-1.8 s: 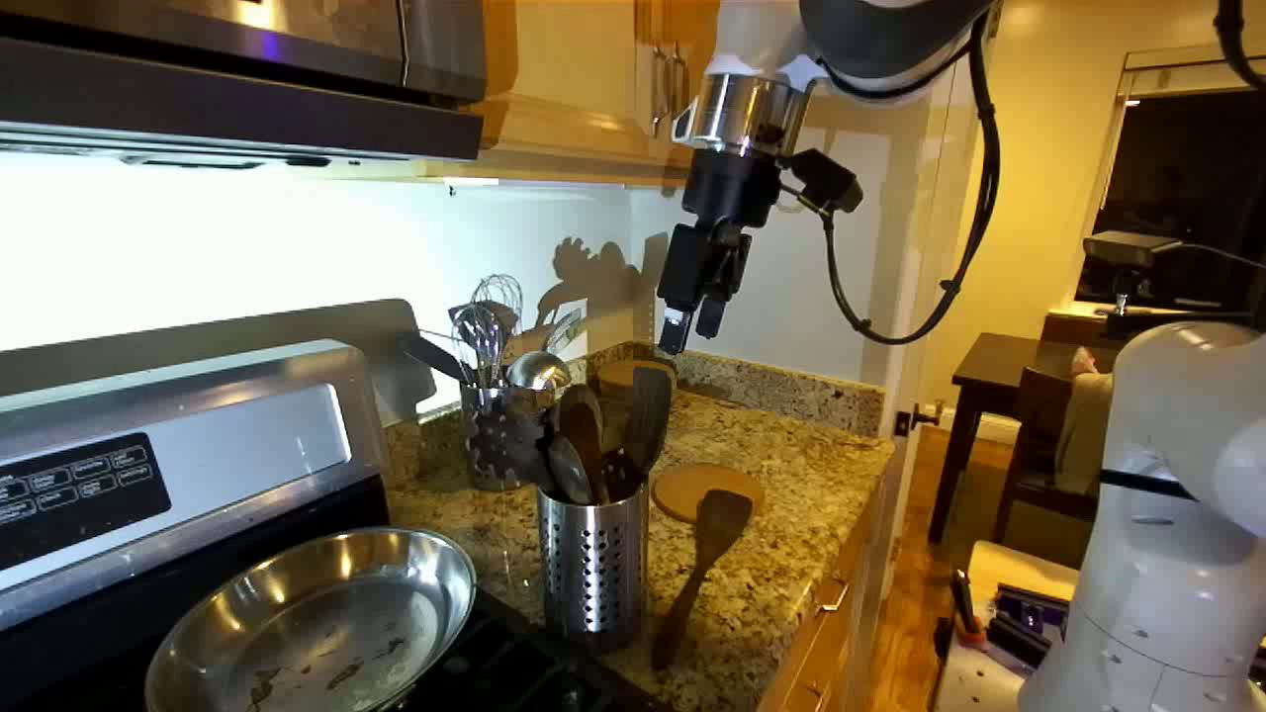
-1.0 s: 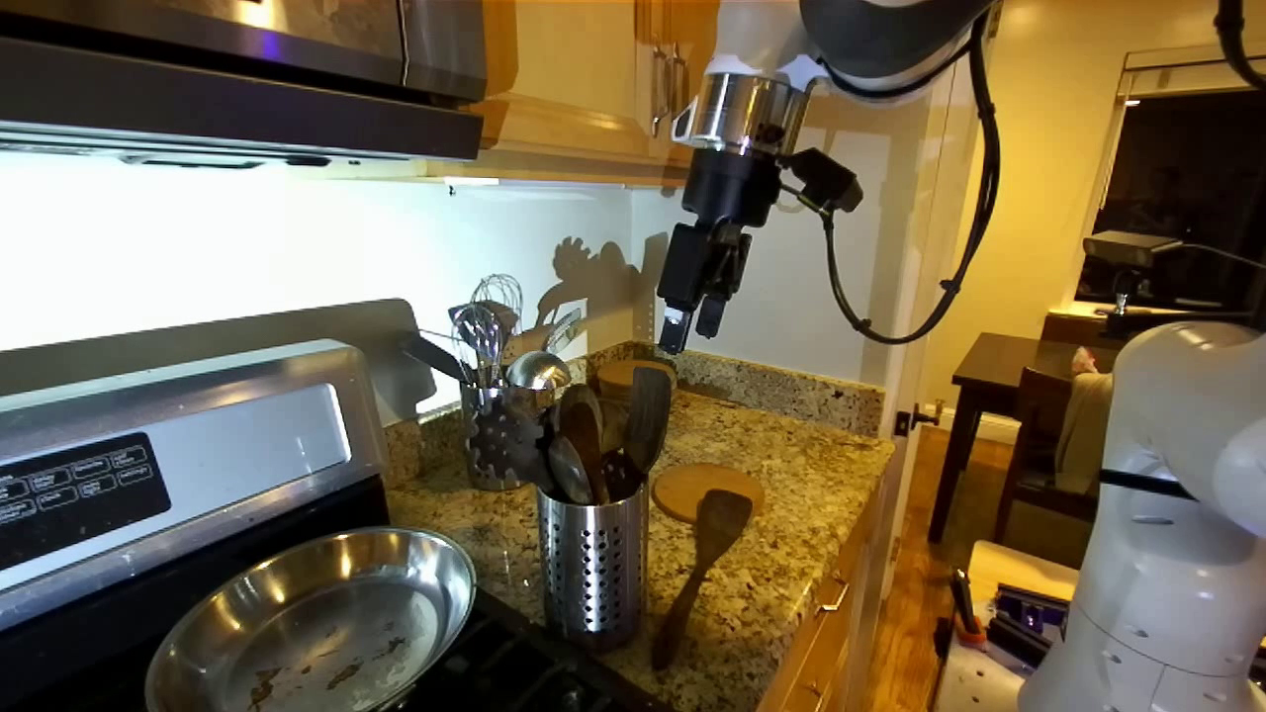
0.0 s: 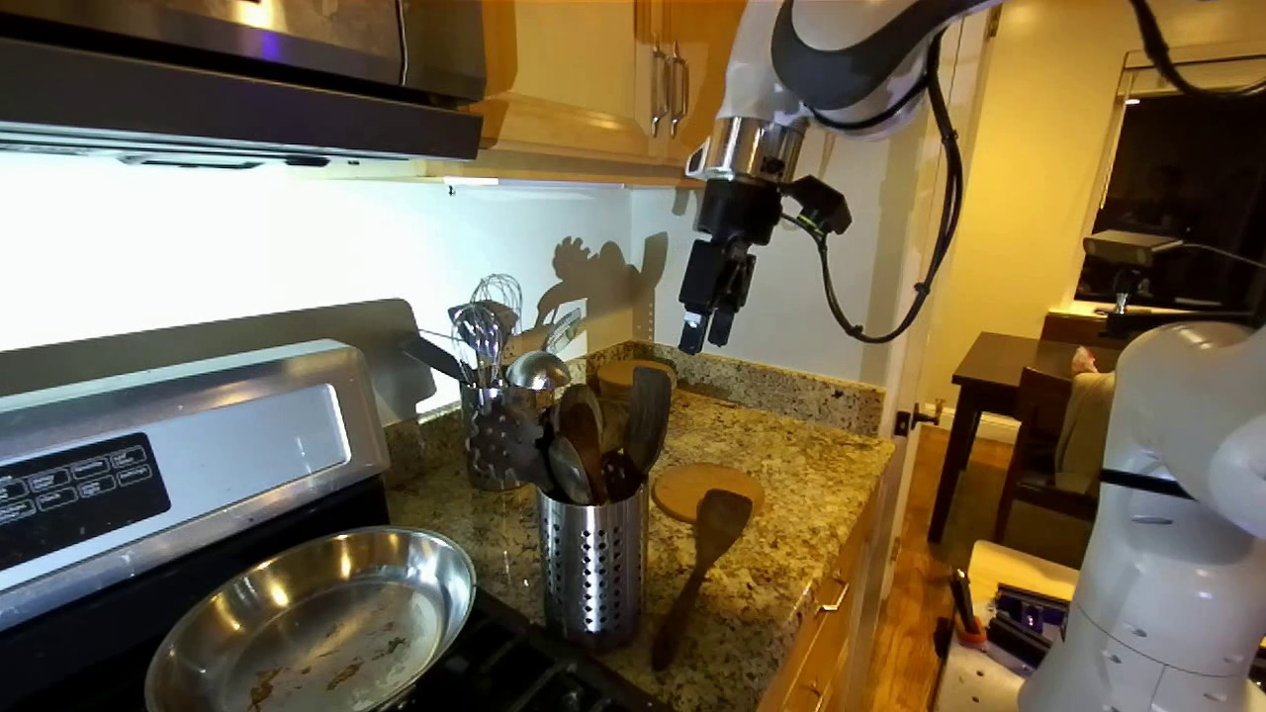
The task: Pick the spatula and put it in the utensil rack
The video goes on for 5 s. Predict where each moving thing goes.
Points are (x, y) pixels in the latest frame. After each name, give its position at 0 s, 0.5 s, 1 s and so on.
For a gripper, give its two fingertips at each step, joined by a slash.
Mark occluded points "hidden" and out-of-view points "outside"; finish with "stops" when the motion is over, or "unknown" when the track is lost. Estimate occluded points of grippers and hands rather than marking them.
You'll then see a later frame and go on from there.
gripper: (715, 342)/(691, 349) (725, 363)/(706, 370) (723, 364)/(705, 372) (728, 377)/(712, 384) (733, 411)/(717, 414) (739, 438)/(723, 442) (741, 450)/(727, 454) (744, 464)/(732, 468) (739, 483)/(729, 487) (735, 498)/(726, 502) (728, 495)/(722, 499)

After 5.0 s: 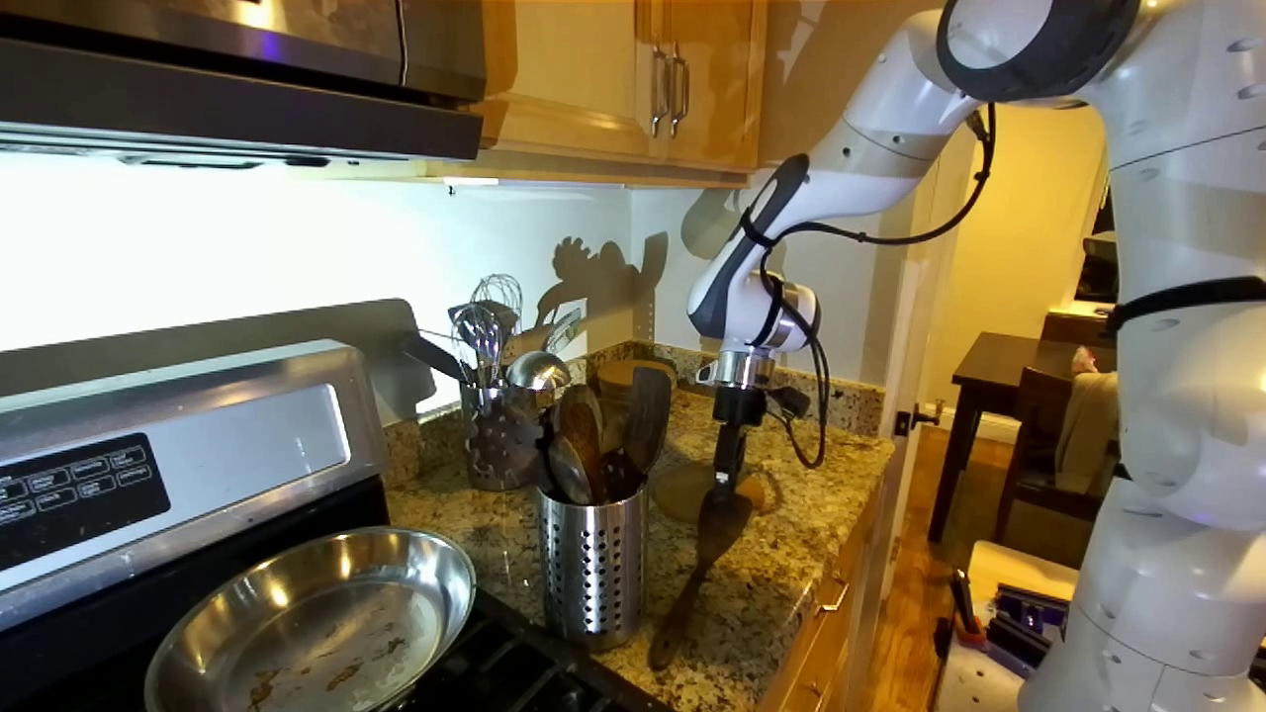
dark wooden spatula: (700, 568) (700, 568) (698, 574) (696, 581) (694, 589) (692, 591) (691, 586) (688, 578) (691, 561) (697, 528) (703, 486)
gripper: (728, 495)/(722, 499) (734, 501)/(730, 504) (739, 510)/(734, 508) (732, 511)/(726, 508) (726, 520)/(720, 515) (722, 523)/(715, 517) (717, 524)/(710, 519) (710, 526)/(707, 523) (709, 520)/(707, 518) (713, 489)/(713, 486) (725, 441)/(725, 438)

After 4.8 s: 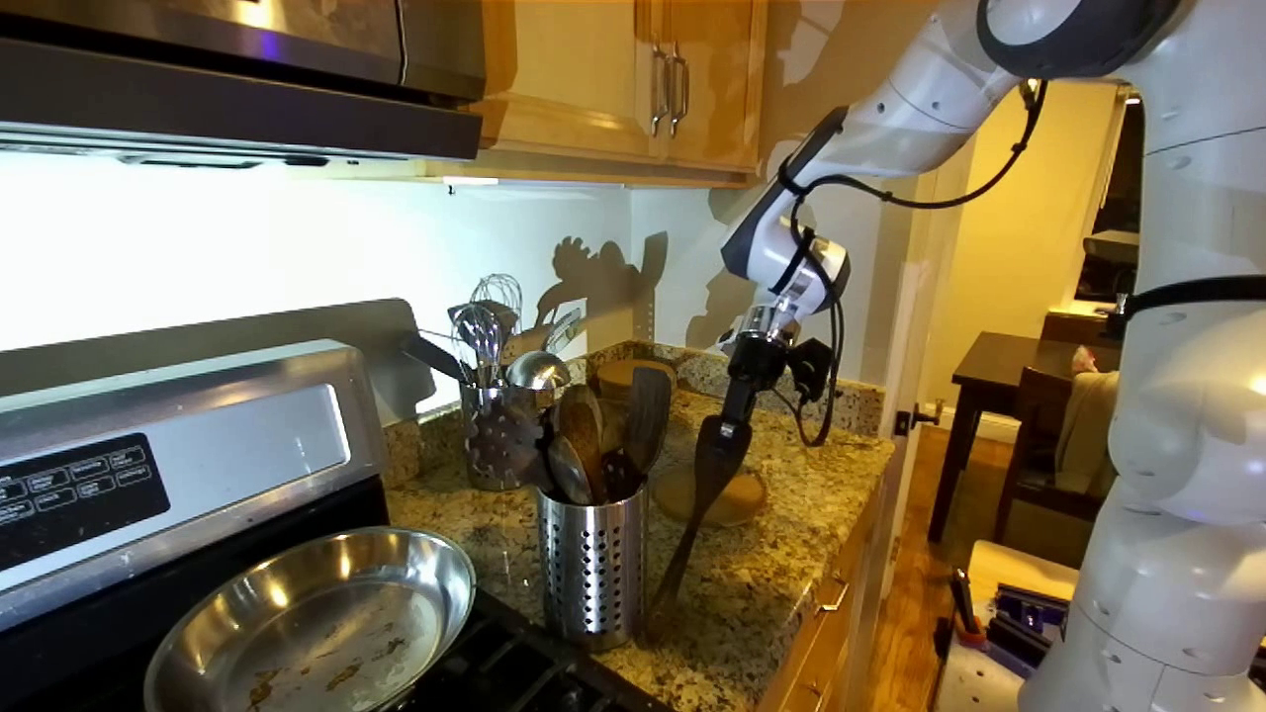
dark wooden spatula: (700, 508) (708, 453) (715, 397) (717, 338) (709, 272) (694, 232) (671, 221) (659, 216) (655, 193) (662, 175) (668, 208)
gripper: (723, 459)/(722, 456) (724, 410)/(724, 407) (733, 350)/(734, 348) (741, 287)/(742, 287) (737, 213)/(737, 214) (715, 172)/(716, 174) (688, 155)/(689, 158) (687, 156)/(688, 159) (680, 140)/(681, 142) (692, 94)/(695, 97) (689, 122)/(694, 125)

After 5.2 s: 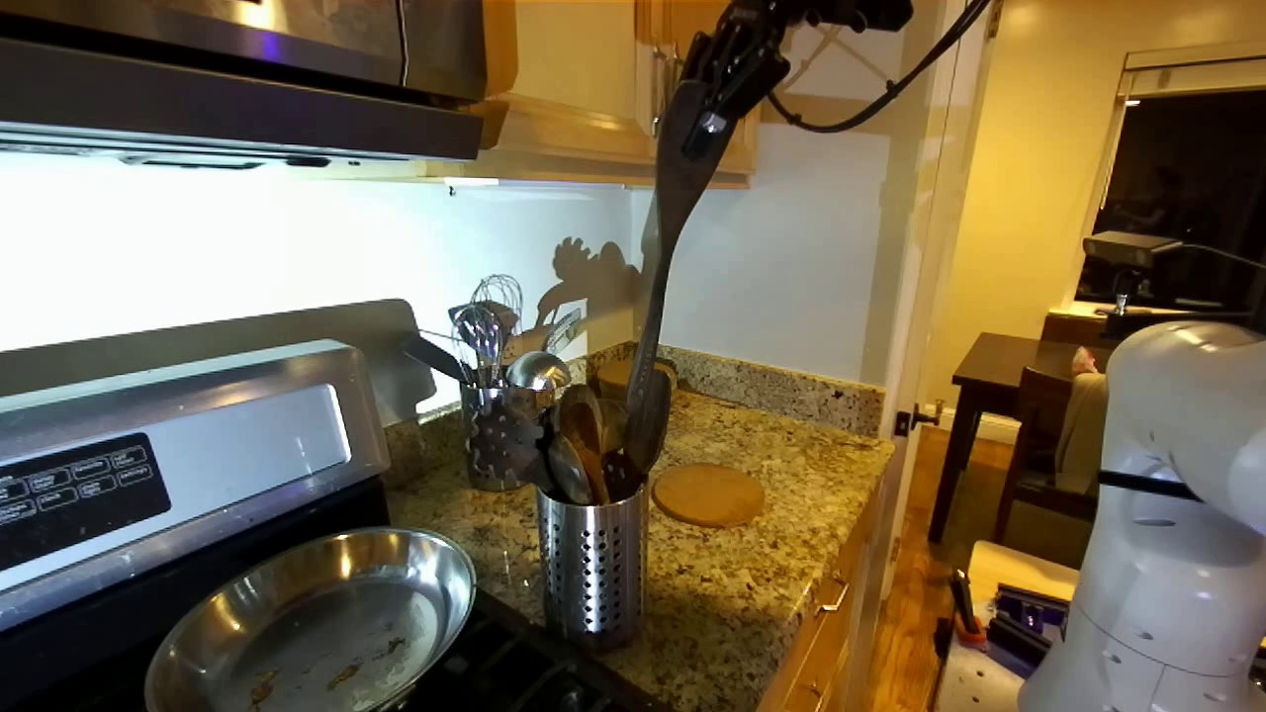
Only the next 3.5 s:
dark wooden spatula: (669, 229) (652, 279) (634, 328) (615, 377) (596, 427) (597, 464) (606, 473) (609, 471)
gripper: (686, 149)/(691, 152) (664, 206)/(669, 209) (625, 237)/(630, 241) (617, 296)/(622, 300) (598, 347)/(602, 352) (588, 395)/(594, 402) (570, 369)/(597, 398) (584, 263)/(629, 302)

